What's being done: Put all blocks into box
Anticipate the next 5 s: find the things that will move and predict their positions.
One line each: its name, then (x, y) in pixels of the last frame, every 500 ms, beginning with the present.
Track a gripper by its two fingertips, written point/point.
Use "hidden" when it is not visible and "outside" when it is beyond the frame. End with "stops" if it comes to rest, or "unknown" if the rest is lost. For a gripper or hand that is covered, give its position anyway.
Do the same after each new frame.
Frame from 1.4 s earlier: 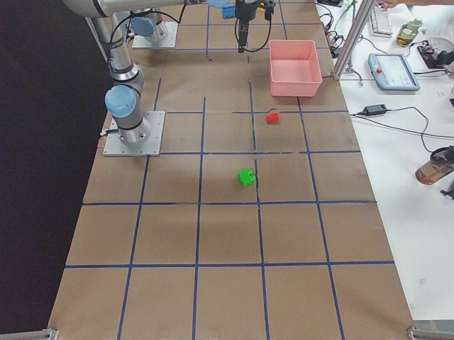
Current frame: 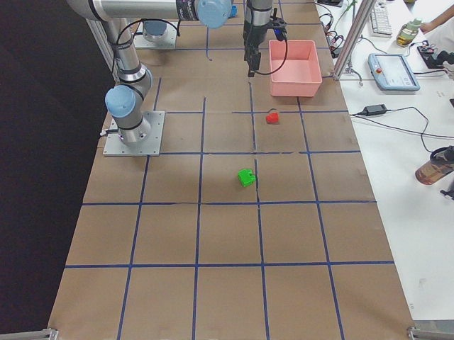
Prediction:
green block: (246, 177) (246, 177) (246, 177) (246, 177) (246, 177) (246, 177) (249, 176) (253, 175) (262, 160) (276, 130) (289, 99)
blue block: (229, 12) (229, 12) (229, 12) (229, 12) (231, 11) (242, 6) (256, 10) (274, 23) (284, 30) hidden hidden
robot's left gripper: outside outside outside/(230, 5) (226, 4)/(228, 11) (226, 9)/(227, 14) (234, 7)/(234, 10) (256, 5)/(255, 8) (274, 17)/(271, 21) (284, 35)/(280, 38) (288, 36)/(281, 42) (288, 14)/(280, 24)
robot's right gripper: (247, 62)/(251, 77) (249, 98)/(258, 116) (260, 137)/(272, 154) (260, 155)/(272, 171) (251, 161)/(260, 179) (243, 165)/(252, 182) (242, 168)/(250, 184) (246, 170)/(252, 183) (263, 162)/(270, 175) (281, 130)/(288, 143) (290, 93)/(294, 106)

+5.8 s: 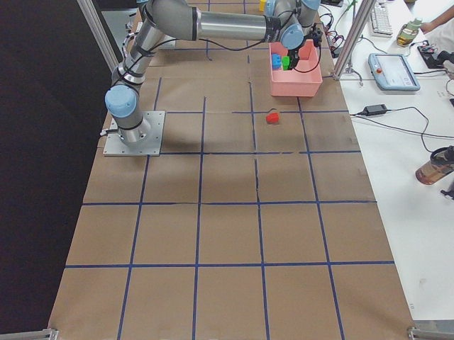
green block: (287, 63) (287, 69) (287, 75) (287, 76) (287, 76) hidden hidden hidden hidden hidden (287, 76)
red block: (272, 118) (272, 118) (272, 118) (272, 118) (272, 118) (272, 118) (273, 118) (274, 116) (276, 115) (281, 105) (291, 82)
yellow block: (264, 6) (264, 6) (264, 6) hidden hidden hidden (285, 33) hidden hidden hidden (297, 60)
robot's left gripper: outside outside/(261, 4) (266, 4)/(263, 8) (267, 2)/(265, 5) (275, 3)/(274, 6) (286, 18)/(286, 22) (285, 40)/(284, 44) (286, 28)/(283, 37) (271, 4)/(269, 15) outside outside
robot's right gripper: (289, 60)/(290, 70) (288, 66)/(289, 76) (289, 58)/(289, 72) (289, 55)/(289, 69) (286, 73)/(288, 87) (279, 96)/(283, 111) (276, 108)/(281, 122) (271, 113)/(276, 125) (272, 116)/(274, 122) (283, 106)/(285, 111) (295, 81)/(296, 87)

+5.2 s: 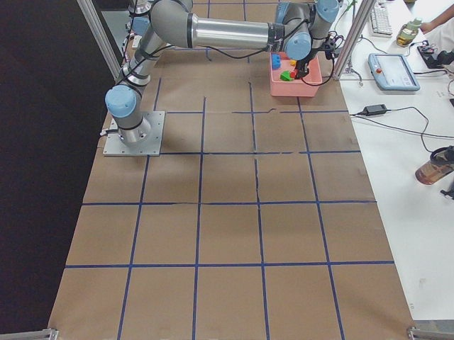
red block: (294, 74) (291, 66) (288, 64) (288, 65) (288, 65) (284, 73) (281, 81) stops
robot's right gripper: (296, 73)/(297, 79) (292, 62)/(291, 68) (290, 61)/(289, 73) (290, 63)/(291, 76) (289, 64)/(293, 77) (288, 64)/(295, 75) (288, 63)/(294, 74) (286, 53)/(290, 66) (269, 49)/(272, 62) (246, 47)/(247, 60) (241, 46)/(241, 59)

